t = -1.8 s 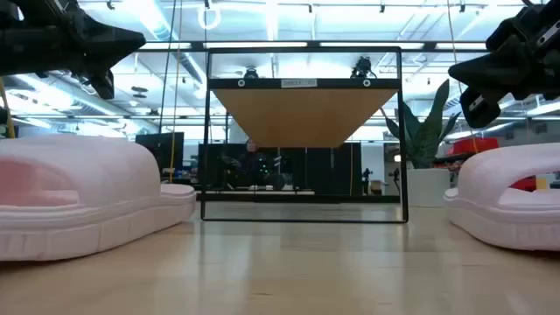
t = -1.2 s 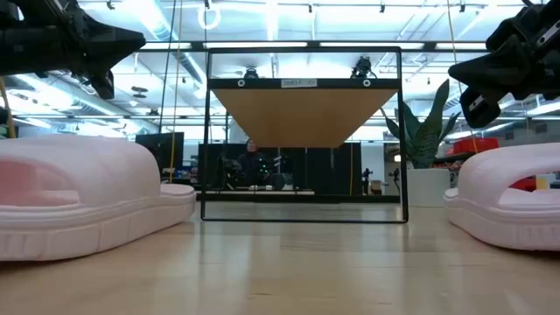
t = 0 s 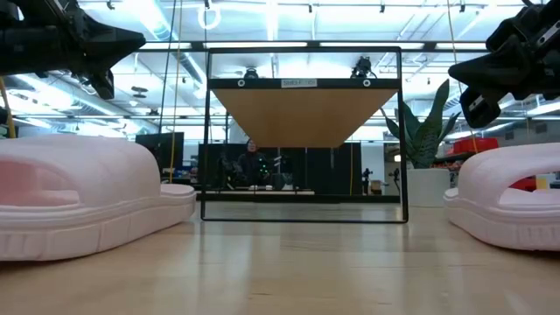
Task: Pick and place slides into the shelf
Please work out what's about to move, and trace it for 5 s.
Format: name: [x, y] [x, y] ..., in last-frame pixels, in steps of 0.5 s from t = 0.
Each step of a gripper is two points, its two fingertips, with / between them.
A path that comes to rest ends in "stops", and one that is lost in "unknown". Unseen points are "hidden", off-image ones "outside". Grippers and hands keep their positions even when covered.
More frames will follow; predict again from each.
robot's left gripper: [144, 41]/[143, 38] [144, 41]/[143, 38] [144, 42]/[142, 38] [144, 41]/[143, 38] [144, 41]/[143, 38] [145, 51]/[144, 48] [145, 50]/[144, 47] [148, 54]/[147, 49] [158, 1]/outside outside outside
robot's right gripper: [452, 70]/[450, 72] [452, 70]/[450, 72] [452, 70]/[450, 72] [452, 70]/[450, 72] [452, 70]/[450, 72] [452, 69]/[450, 71] [442, 66]/[441, 68] [436, 65]/[435, 68] outside outside outside

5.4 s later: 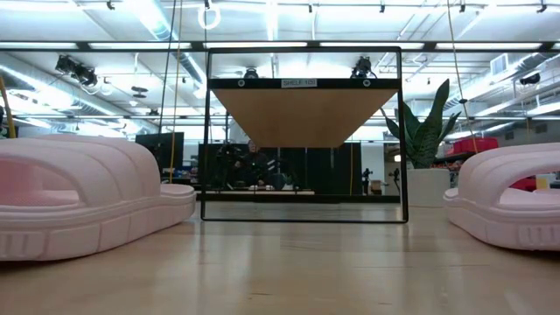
robot's left gripper: outside outside outside [170, 34]/[170, 8] [164, 61]/[163, 42] [166, 61]/[165, 41] [164, 61]/[163, 42] [69, 92]/[54, 69] [75, 154]/[63, 139] [80, 172]/[70, 150] [40, 185]/[30, 153]
robot's right gripper: outside outside outside outside outside outside outside/[499, 11] outside outside outside outside

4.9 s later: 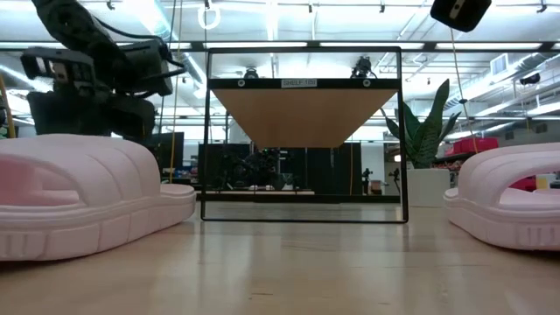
pink slide sandal: [58, 177] [39, 164] [21, 151] [52, 119] [95, 82] [138, 44] [176, 42] [212, 49] [230, 58] [239, 70] [246, 73]
robot's left gripper: [59, 190]/[48, 163] [4, 166]/outside outside outside outside outside outside outside [228, 17]/[228, 17] [238, 30]/[238, 29] [251, 36]/[251, 36]

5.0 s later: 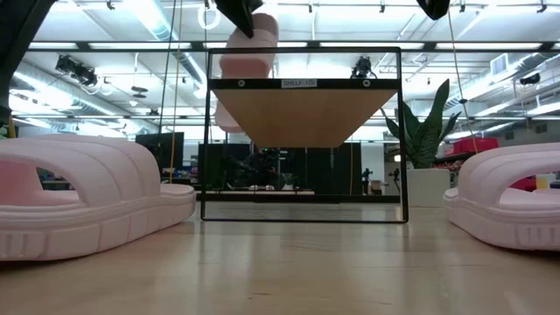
pink slide sandal: [246, 73] [256, 70] [266, 67] [260, 61] [250, 55] [244, 61] [246, 81] [256, 91] [269, 93] [278, 100] [281, 105]
robot's left gripper: [251, 36]/[251, 36] [260, 33]/[259, 33] [265, 38]/[265, 38] [259, 26]/[259, 26] [239, 18]/[239, 18] [241, 30]/[240, 30] [246, 52]/[245, 52] [262, 46]/[261, 46] [283, 60]/[282, 60] [297, 70]/[296, 70] [304, 80]/[304, 80]

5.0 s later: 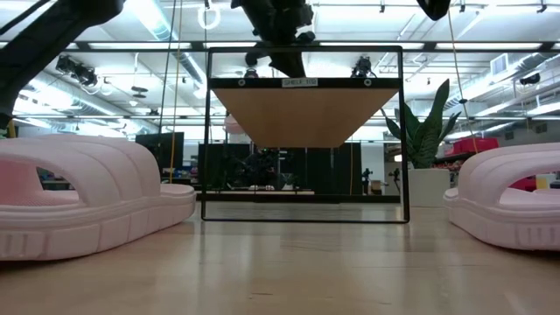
pink slide sandal: [281, 105] [283, 107] [284, 109] [286, 110] [289, 112] stops
robot's left gripper: [303, 79]/[303, 80] [309, 87]/[309, 87] [313, 92]/[313, 92] [315, 93]/[314, 93] [319, 96]/[319, 97] [321, 95]/[320, 96] [322, 95]/[321, 95] [325, 104]/[324, 105] [325, 105]/[323, 106] [328, 102]/[324, 106] [313, 95]/[312, 101]

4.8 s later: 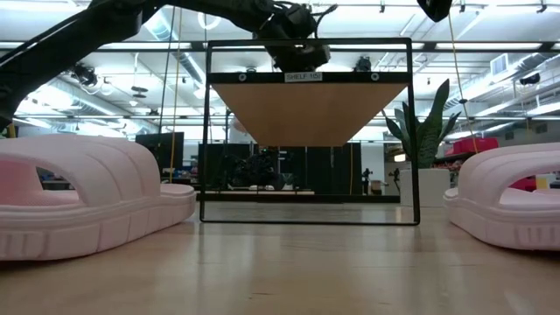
robot's left gripper: [324, 101]/[320, 106] [293, 80]/[293, 81] [262, 86]/[263, 79] [263, 119]/[264, 116] [267, 120]/[269, 119] [272, 119]/[274, 119] [279, 117]/[280, 117] [248, 107]/[248, 106] [224, 113]/[224, 113] [228, 116]/[228, 116] [235, 125]/[235, 124]
robot's right gripper: outside outside outside outside outside outside outside outside/[382, 1] [376, 1]/[377, 10] stops

